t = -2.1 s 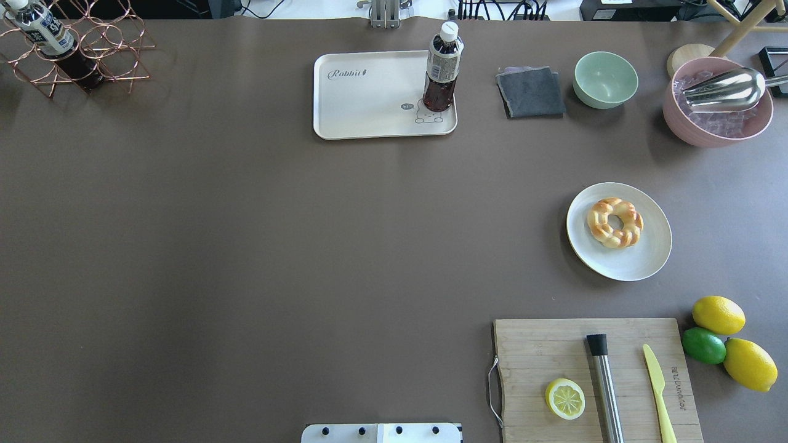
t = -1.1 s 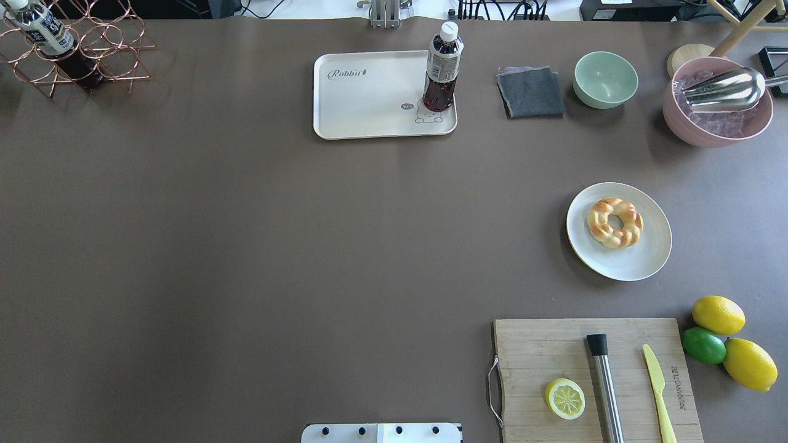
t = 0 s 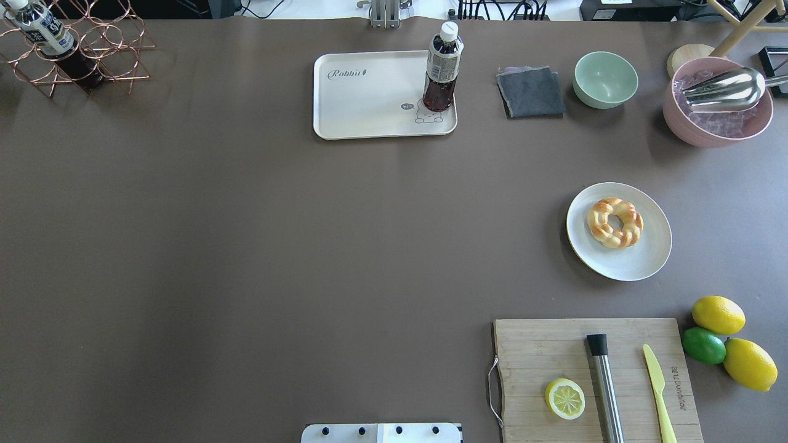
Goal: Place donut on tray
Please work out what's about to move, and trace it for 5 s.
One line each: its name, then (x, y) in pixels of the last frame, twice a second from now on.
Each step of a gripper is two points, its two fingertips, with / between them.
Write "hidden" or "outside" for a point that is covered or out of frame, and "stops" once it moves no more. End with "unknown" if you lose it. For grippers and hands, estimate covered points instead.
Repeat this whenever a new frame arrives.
white round plate: (619, 231) (619, 231) (619, 231) (619, 231) (619, 231) (619, 231) (619, 231) (618, 230) (616, 227) (610, 219) (593, 195)
golden twisted donut: (616, 223) (616, 223) (616, 223) (616, 223) (616, 223) (616, 223) (616, 223) (615, 221) (612, 218) (607, 210) (590, 188)
robot's right gripper: outside outside outside outside (785, 209)/outside (697, 214)/(735, 214) (661, 220)/(695, 223) (652, 227)/(680, 230) (654, 229)/(673, 230) (661, 217)/(662, 217) (652, 194)/(654, 194)

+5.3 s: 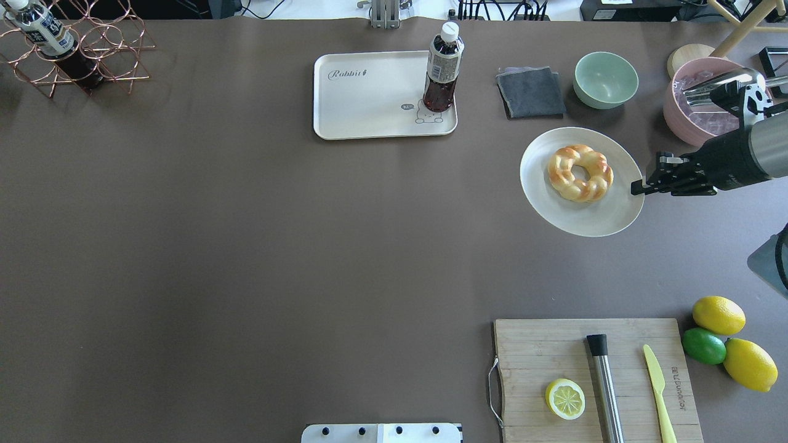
white round plate: (582, 181) (533, 197) (484, 214) (432, 226) (418, 233) (403, 241) (400, 246) (398, 240) (390, 220) (374, 154) (355, 91)
golden twisted donut: (580, 174) (533, 188) (485, 203) (437, 213) (423, 220) (409, 227) (405, 232) (406, 230) (399, 209) (380, 144) (360, 83)
robot's left gripper: outside (118, 188)/(164, 172) (250, 225)/(298, 200) (304, 260)/(353, 235) (313, 268)/(360, 245) (318, 267)/(359, 247) (326, 265)/(355, 251) (339, 253)/(342, 252) (335, 242)/(337, 241) (323, 165)/(325, 163) (316, 110)/(317, 109)
robot's right gripper: (633, 189)/(635, 190) (579, 195)/(580, 195) (538, 219)/(540, 220) (490, 234)/(491, 235) (469, 245)/(471, 245) (464, 248)/(466, 249) (462, 253)/(464, 254) (460, 256)/(462, 257) (452, 244)/(488, 256) (481, 235)/(530, 251) (536, 226)/(585, 233)

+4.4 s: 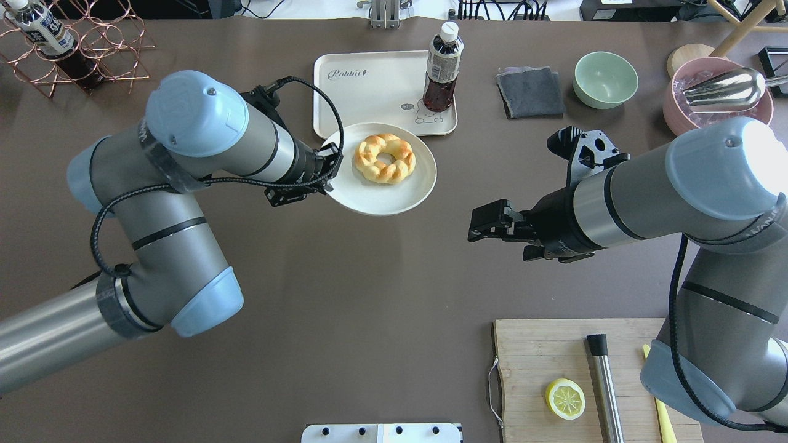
white round plate: (378, 169) (359, 106) (356, 84) stops
golden twisted donut: (384, 159) (365, 98) (361, 76) stops
robot's left gripper: (326, 187)/(329, 185) (314, 115)/(316, 114) (323, 109)/(324, 107) (328, 110)/(329, 108) (304, 129)/(331, 108) (220, 158)/(258, 151) (86, 164)/(129, 173) outside outside outside outside
robot's right gripper: (472, 236)/(522, 253) (521, 232)/(570, 240) (582, 202)/(630, 208) (612, 190)/(659, 196) (626, 188)/(673, 194) (680, 181)/(728, 185) (760, 182)/outside outside outside outside outside

